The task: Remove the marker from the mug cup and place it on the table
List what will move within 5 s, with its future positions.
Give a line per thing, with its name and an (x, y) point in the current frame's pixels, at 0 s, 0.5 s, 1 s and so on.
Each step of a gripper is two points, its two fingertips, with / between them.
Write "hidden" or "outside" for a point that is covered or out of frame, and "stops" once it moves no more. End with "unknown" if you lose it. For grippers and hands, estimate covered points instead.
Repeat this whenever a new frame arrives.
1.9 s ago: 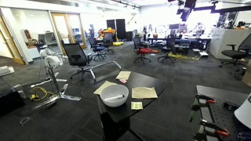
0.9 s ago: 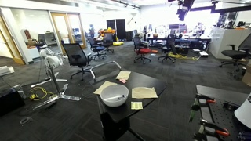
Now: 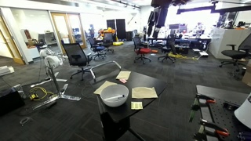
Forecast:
gripper: (148, 34)/(154, 37) (137, 45)/(142, 51) (136, 47)/(140, 53) (135, 50)/(140, 56) (128, 58)/(133, 65) (121, 65)/(125, 73) (115, 72)/(119, 79) (113, 77)/(117, 85) (114, 81)/(118, 88) (114, 87)/(117, 92) (112, 89)/(115, 94)

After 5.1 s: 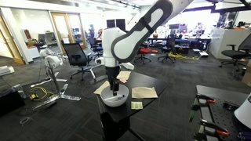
white marker with blue cap: (115, 98) (115, 98) (115, 98) (115, 98) (114, 97) (112, 93) (110, 78) (115, 68) (124, 68) (127, 72) (126, 77)
gripper: (112, 89)/(115, 95) (111, 92)/(114, 97) (111, 94)/(114, 99) (111, 95)/(113, 100) (112, 99)/(112, 100) (110, 96)/(111, 97) (106, 78)/(106, 79) (113, 65)/(113, 66) (123, 65)/(123, 66) (124, 72)/(124, 72) (122, 76)/(121, 76)

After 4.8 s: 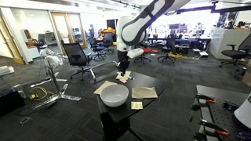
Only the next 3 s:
white marker with blue cap: (126, 76) (125, 78) (125, 79) (125, 82) (125, 85) stops
gripper: (123, 75)/(122, 76) (122, 76)/(121, 76) (123, 77)/(122, 78) (124, 81)/(123, 82) (126, 78)/(120, 82) (123, 66)/(115, 70) (130, 57)/(122, 62)

